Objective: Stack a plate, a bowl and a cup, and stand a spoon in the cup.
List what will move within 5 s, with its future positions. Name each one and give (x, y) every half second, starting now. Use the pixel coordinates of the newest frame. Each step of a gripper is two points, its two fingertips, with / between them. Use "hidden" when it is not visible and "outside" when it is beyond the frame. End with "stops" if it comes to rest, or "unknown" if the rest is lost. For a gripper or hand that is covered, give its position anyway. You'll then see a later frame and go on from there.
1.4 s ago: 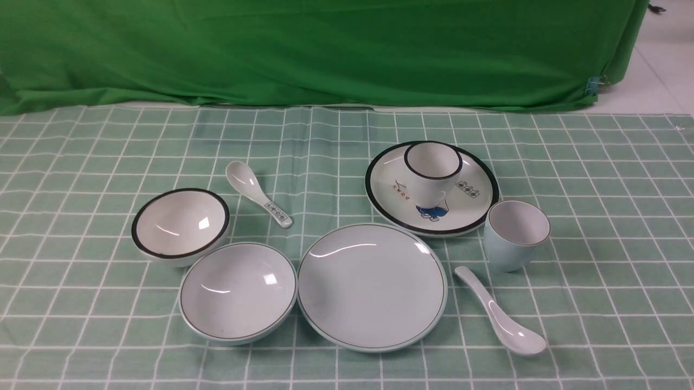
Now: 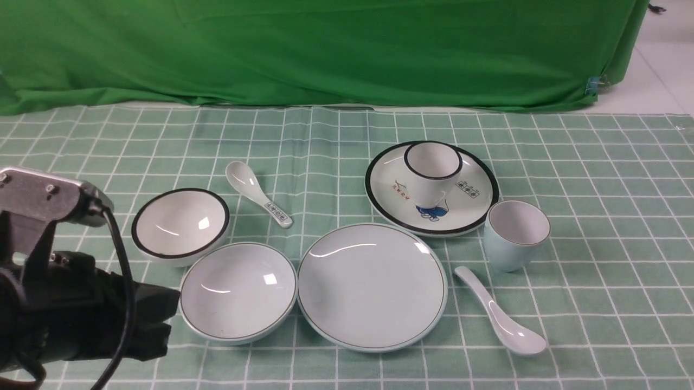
pale blue bowl: (237, 292) (237, 292) (237, 292) (237, 292) (263, 268) (299, 240) (349, 251) (365, 266) (372, 273) stops
robot's left gripper: (170, 304)/(171, 304) (216, 333)/(217, 334) (258, 309)/(266, 324) (252, 319)/(263, 342) (265, 334)/(266, 337) (323, 272)/(324, 274) (375, 310)/(376, 312) (389, 311)/(391, 316) (388, 291)/(403, 326) (346, 183)/(346, 184) (203, 331)/(203, 331)
robot's right gripper: outside outside outside outside outside/(653, 384) (650, 387)/(657, 379) (653, 384)/(659, 375) (652, 385)/(660, 375) (636, 382)/(662, 355) (560, 274)/(583, 249) (489, 239)/(513, 220)

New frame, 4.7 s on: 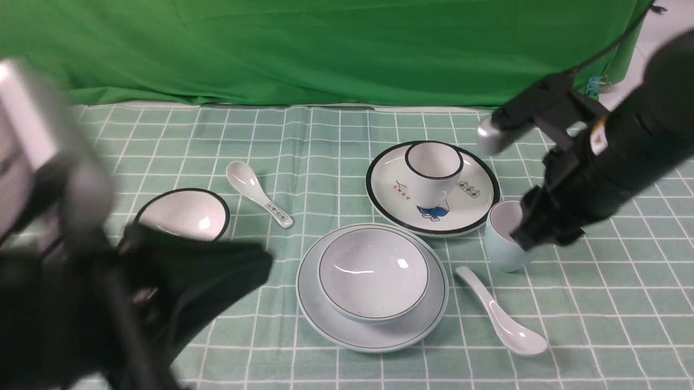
pale blue cup: (515, 235) (517, 236) hidden (398, 245) (388, 258) (380, 264) stops
plain pale ceramic spoon: (501, 313) (501, 313) (501, 313) (501, 313) (501, 313) (501, 313) (501, 313) (501, 313) (512, 318) (480, 255) (430, 211)
robot's left gripper: (256, 263)/(256, 263) (202, 328)/(202, 329) (201, 332)/(202, 333) (201, 335)/(202, 336) (201, 337)/(202, 338) (201, 338)/(202, 339) (202, 341)/(203, 342) stops
robot's right gripper: (527, 236)/(548, 217) (477, 248)/(501, 230) (475, 232)/(480, 228) (372, 271)/(376, 266) (369, 280)/(374, 274) (358, 275)/(378, 255) (491, 257)/(519, 233) (478, 300)/(503, 285) (469, 290)/(488, 279) (471, 238)/(481, 232) (388, 152)/(402, 144)

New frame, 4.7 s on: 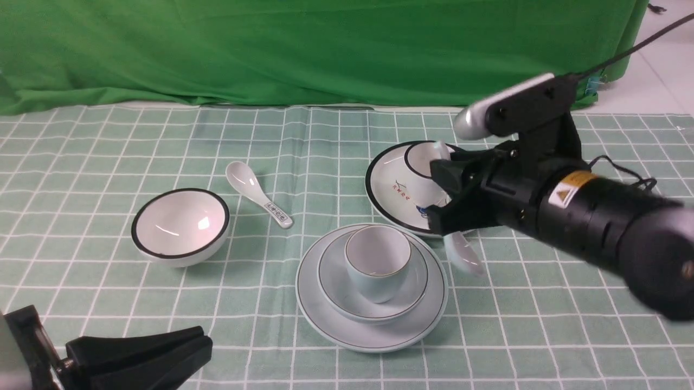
plain pale ceramic spoon: (454, 211) (414, 211) (374, 211) (368, 217) (369, 225) stops
robot's left gripper: (202, 344)/(203, 345) (201, 344)/(202, 345) (202, 345)/(202, 346) (202, 345)/(203, 346) (201, 344)/(203, 346) (201, 344)/(203, 346) (201, 345)/(203, 347) (201, 345)/(203, 347) (202, 345)/(203, 347) (202, 345)/(203, 347) (56, 261)/(57, 262)
robot's right gripper: (438, 168)/(451, 161) (361, 150)/(375, 143) (351, 164)/(364, 157) (346, 180)/(369, 167) (390, 201)/(407, 187) (523, 307)/(526, 304) (558, 282)/(561, 279) outside outside stops

